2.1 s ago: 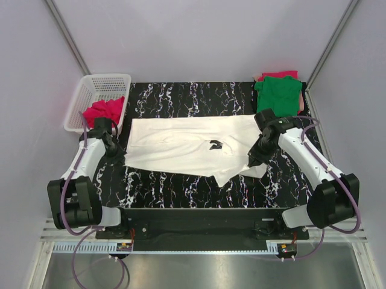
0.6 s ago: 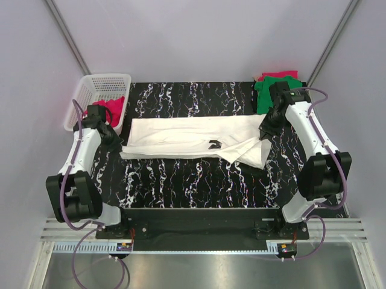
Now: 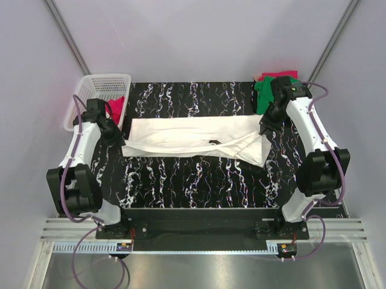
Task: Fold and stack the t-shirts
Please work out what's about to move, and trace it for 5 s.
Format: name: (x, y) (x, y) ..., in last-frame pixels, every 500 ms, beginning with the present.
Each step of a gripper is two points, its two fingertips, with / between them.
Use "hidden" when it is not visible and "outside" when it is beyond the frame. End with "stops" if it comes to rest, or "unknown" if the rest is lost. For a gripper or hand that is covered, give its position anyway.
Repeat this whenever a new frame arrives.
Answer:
robot's left gripper: (125, 144)/(125, 144) (124, 148)/(124, 148) (123, 148)/(123, 148) (123, 136)/(123, 136) (124, 136)/(124, 136) (122, 135)/(122, 135) (118, 137)/(118, 137) (118, 140)/(118, 140) (118, 138)/(118, 138) (120, 134)/(120, 134) (120, 133)/(120, 133)
robot's right gripper: (261, 133)/(261, 133) (263, 134)/(263, 134) (264, 137)/(264, 137) (258, 124)/(258, 124) (258, 122)/(258, 122) (261, 118)/(261, 118) (270, 125)/(270, 125) (271, 132)/(271, 132) (268, 122)/(268, 122) (262, 113)/(262, 113) (263, 116)/(263, 116)

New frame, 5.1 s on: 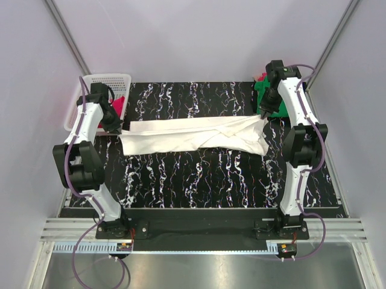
white t-shirt: (197, 134) (199, 136) (200, 138) (200, 145) (199, 146) (196, 144) stops
robot's left gripper: (120, 133)/(120, 133) (118, 142)/(118, 142) (117, 148)/(117, 148) (117, 154)/(117, 154) (117, 156)/(117, 156) (118, 145)/(118, 145) (120, 146)/(120, 146) (121, 144)/(121, 144) (123, 144)/(123, 144) stops
robot's right gripper: (263, 118)/(263, 118) (269, 134)/(269, 134) (268, 146)/(268, 146) (267, 155)/(267, 155) (264, 144)/(264, 144) (259, 127)/(259, 127) (258, 129)/(258, 129) (257, 126)/(257, 126) stops

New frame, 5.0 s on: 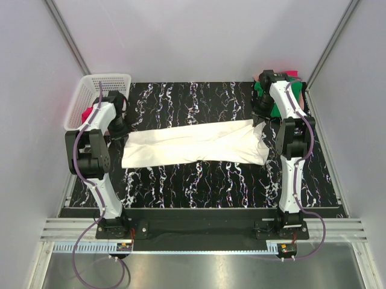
robot's left gripper: (121, 146)/(124, 145) (122, 144)/(124, 143) (126, 143)/(129, 143) (135, 143)/(138, 143) (138, 146)/(141, 145) stops
robot's right gripper: (255, 126)/(255, 126) (253, 124)/(256, 125) (254, 130)/(257, 131) (237, 143)/(240, 145) (231, 147)/(235, 148) (226, 147)/(230, 149) (223, 151)/(227, 153) (225, 153)/(225, 153) (227, 146)/(227, 146) (228, 137)/(228, 137) (224, 127)/(225, 127)

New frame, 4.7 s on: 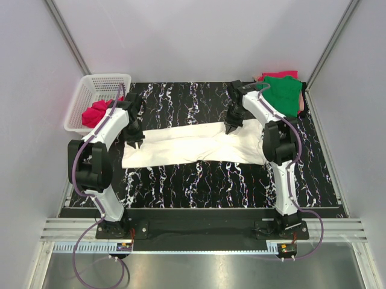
robot's left gripper: (136, 148)/(139, 147) (137, 148)/(139, 148) (140, 149)/(142, 149) (144, 153)/(146, 153) (143, 155)/(145, 154) (142, 156)/(145, 155) (145, 161)/(145, 161) (144, 161)/(144, 161) (138, 168)/(138, 168) (135, 164)/(136, 164) (134, 155)/(137, 153)
robot's right gripper: (227, 133)/(227, 133) (223, 125)/(226, 126) (224, 124)/(228, 124) (231, 125)/(234, 126) (242, 146)/(242, 146) (240, 151)/(242, 152) (241, 153)/(241, 153) (248, 153)/(248, 153) (257, 152)/(257, 152) (255, 138)/(258, 140) (253, 146)/(256, 148)

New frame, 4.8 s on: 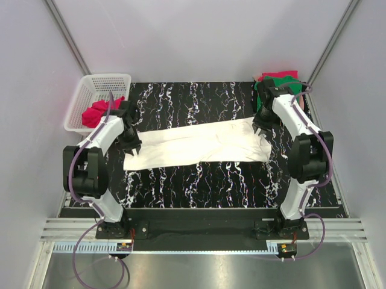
white t-shirt: (200, 144) (200, 144) (200, 144) (200, 144) (199, 144) (193, 147) (189, 145) stops
robot's left gripper: (134, 155)/(137, 154) (134, 156)/(137, 155) (136, 157)/(139, 156) (138, 159)/(141, 158) (140, 161)/(140, 161) (138, 176)/(138, 176) (146, 181)/(146, 181) (161, 179)/(161, 179) (158, 179)/(158, 179) (149, 182)/(149, 182) (137, 181)/(148, 180)
robot's right gripper: (255, 133)/(259, 134) (252, 147)/(255, 149) (251, 153)/(253, 154) (252, 153)/(253, 153) (252, 152)/(252, 152) (249, 147)/(249, 147) (241, 128)/(241, 128) (236, 124)/(236, 124) (240, 123)/(240, 123) stops

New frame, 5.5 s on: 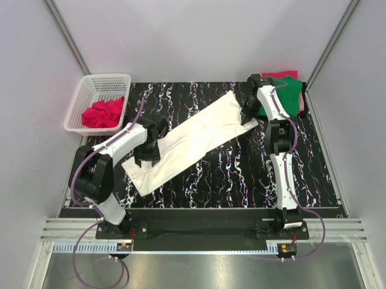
robot's left gripper: (141, 166)/(152, 165) (146, 166)/(156, 165) (149, 169)/(158, 168) (146, 174)/(154, 173) (142, 175)/(151, 175) (147, 163)/(157, 162) (149, 166)/(159, 165) (150, 169)/(160, 168) (155, 172)/(155, 172) (155, 174)/(155, 174) (163, 176)/(163, 176)
robot's right gripper: (242, 124)/(242, 124) (242, 123)/(242, 123) (242, 123)/(242, 123) (241, 120)/(242, 120) (239, 114)/(242, 116) (223, 136)/(228, 137) (222, 130)/(227, 132) (221, 128)/(226, 129) (226, 129)/(226, 129) (227, 126)/(227, 126) (228, 123)/(228, 123)

